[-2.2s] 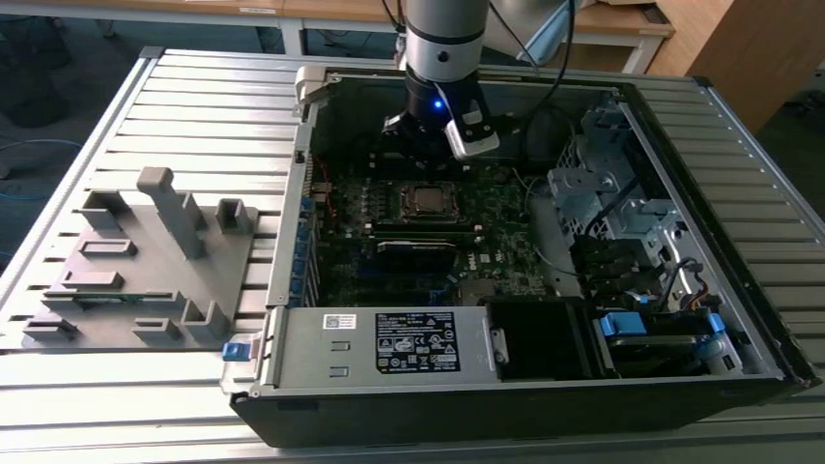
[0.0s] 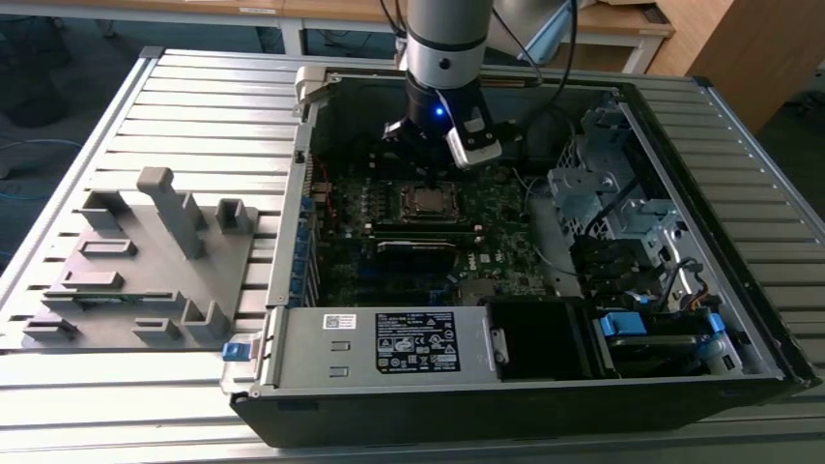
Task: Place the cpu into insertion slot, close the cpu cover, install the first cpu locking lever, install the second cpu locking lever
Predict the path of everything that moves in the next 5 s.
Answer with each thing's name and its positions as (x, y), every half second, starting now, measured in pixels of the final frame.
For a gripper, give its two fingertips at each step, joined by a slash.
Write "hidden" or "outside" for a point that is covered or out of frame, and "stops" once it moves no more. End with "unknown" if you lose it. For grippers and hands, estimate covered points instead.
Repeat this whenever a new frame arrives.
gripper: (432, 185)/(432, 185) (433, 186)/(433, 186) (433, 187)/(433, 187) (433, 190)/(433, 190) (433, 191)/(433, 191) (433, 192)/(433, 192) (434, 194)/(434, 194) (434, 196)/(434, 196) (434, 198)/(434, 198) stops

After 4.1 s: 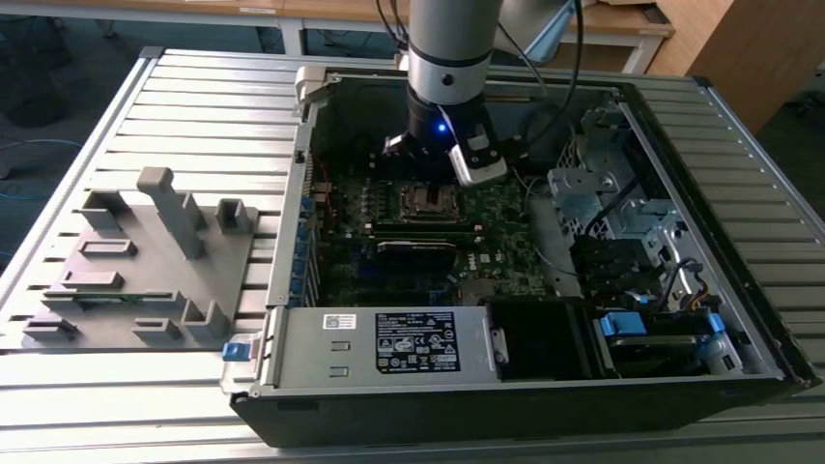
gripper: (434, 199)/(434, 199) (435, 202)/(435, 202) (435, 204)/(435, 204) (435, 207)/(435, 207) (434, 208)/(434, 208) (430, 209)/(430, 209) (429, 211)/(429, 211) (425, 214)/(425, 214) stops

